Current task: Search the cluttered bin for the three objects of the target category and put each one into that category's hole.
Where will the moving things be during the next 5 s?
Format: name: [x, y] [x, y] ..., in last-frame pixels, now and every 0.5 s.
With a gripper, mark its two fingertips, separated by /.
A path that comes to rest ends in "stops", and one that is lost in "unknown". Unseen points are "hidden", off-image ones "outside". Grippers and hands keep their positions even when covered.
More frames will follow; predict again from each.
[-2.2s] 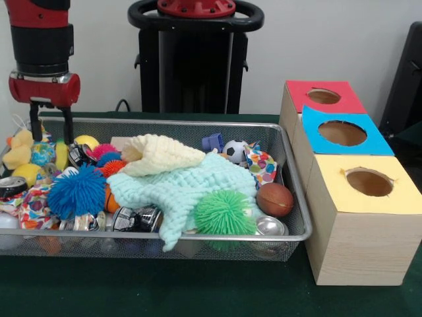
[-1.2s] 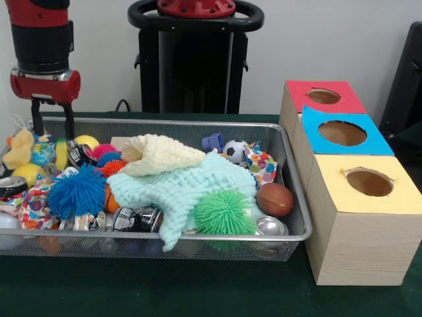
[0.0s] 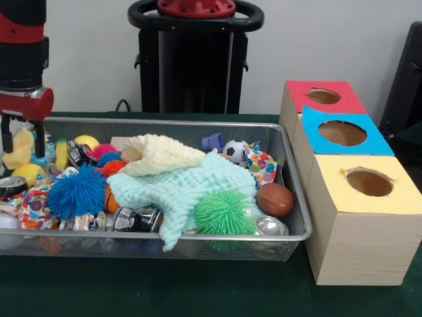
crushed clear plastic bottle: [47, 177] [47, 177] [47, 177] [47, 179] [45, 181] [44, 174] [41, 162] [45, 153] [55, 144] [61, 129] [68, 116]
yellow smiley ball: [28, 177] [29, 177] [30, 178] [30, 179] [30, 180] [27, 176] [24, 170] stops
gripper: [33, 155]/[9, 152] [46, 168]/[22, 165] [55, 171]/[32, 168] [50, 173]/[32, 171] [41, 173]/[41, 173] [38, 163]/[38, 163] [31, 142]/[31, 142] [37, 135]/[37, 135] [49, 128]/[49, 128] [53, 108]/[53, 108] [59, 94]/[59, 94]

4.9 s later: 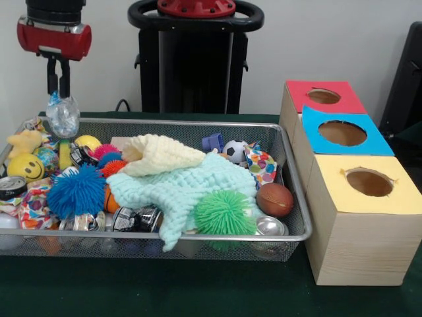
crushed clear plastic bottle: [63, 116] [93, 117] [125, 119] [151, 117] [182, 108] [211, 104] [238, 104] [264, 105] [298, 97] [316, 93] [324, 98]
gripper: [56, 95]/[56, 95] [84, 97]/[84, 97] [117, 100]/[117, 100] [142, 97]/[142, 97] [169, 87]/[169, 87] [205, 81]/[205, 81] [228, 83]/[227, 83] [254, 84]/[254, 84] [292, 74]/[292, 74] [313, 64]/[313, 63] [317, 73]/[316, 72]

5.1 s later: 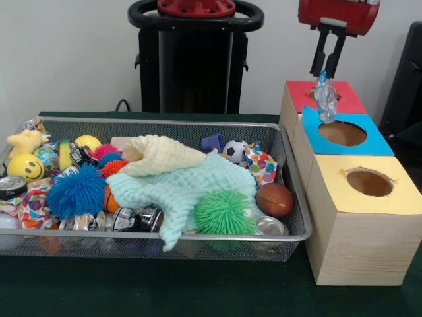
crushed clear plastic bottle: [326, 98] [325, 102] [337, 99] [343, 100] [337, 103] [330, 105] [292, 111] [249, 124] [216, 140] [211, 155] [214, 154]
gripper: [316, 74]/[316, 74] [315, 78]/[315, 78] [328, 74]/[328, 74] [334, 78]/[333, 78] [326, 81]/[326, 81] [322, 82]/[322, 82] [285, 90]/[285, 90] [274, 72]/[274, 72] [214, 118]/[214, 118] [208, 138]/[208, 138] [210, 135]/[210, 134]

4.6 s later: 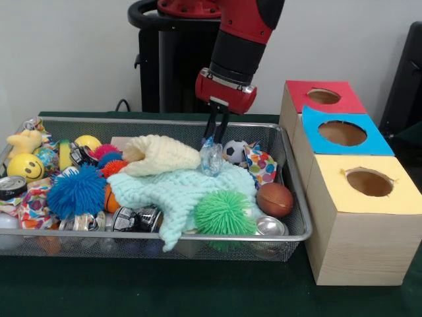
crushed clear plastic bottle: [211, 157] [215, 153] [218, 151] [204, 145] [195, 141] [181, 132] [152, 108] [151, 85] [181, 78] [193, 76] [193, 65]
cream knitted cloth: [158, 156] [159, 156] [160, 156] [156, 155] [154, 154] [148, 152] [140, 147] stops
gripper: [208, 138]/[208, 138] [212, 133]/[212, 133] [215, 130]/[215, 130] [196, 122]/[196, 122] [192, 121]/[192, 121] [182, 115]/[182, 115] [141, 87]/[141, 87] [146, 61]/[146, 61] [177, 58]/[177, 58] [192, 57]/[192, 57] [188, 45]/[188, 45]

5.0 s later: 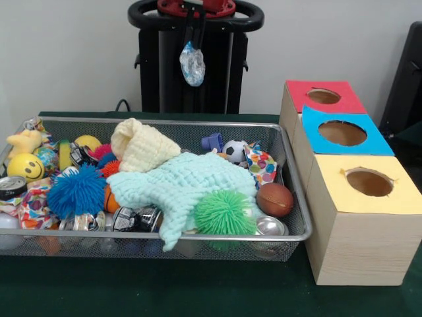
crushed clear plastic bottle: [193, 65] [194, 61] [198, 56] [218, 58] [260, 65] [289, 73] [307, 80] [317, 85] [320, 90] [321, 97] [325, 103]
gripper: [188, 45]/[188, 45] [189, 40]/[189, 40] [194, 36]/[194, 36] [215, 38]/[214, 38] [253, 46]/[253, 46] [284, 55]/[284, 55] [301, 61]/[301, 61] [311, 64]/[311, 64] [313, 70]/[313, 70] [310, 76]/[310, 76] [317, 81]/[317, 81]

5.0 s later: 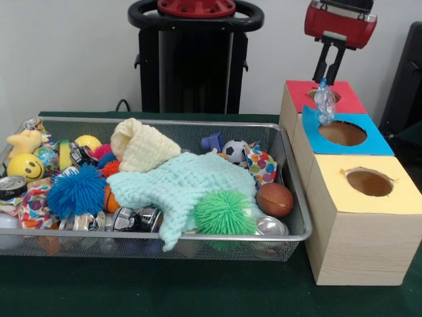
crushed clear plastic bottle: [325, 103] [332, 105] [338, 106] [341, 114] hidden hidden hidden hidden hidden hidden hidden
gripper: [317, 81]/[317, 81] [324, 86]/[324, 86] [333, 85]/[333, 85] [339, 89]/[318, 82] [340, 92]/[317, 85] [341, 94]/[317, 87] [293, 98]/[271, 91] [211, 95]/[193, 87] [194, 96]/[176, 89] [187, 100]/[168, 94] [149, 102]/[131, 97]

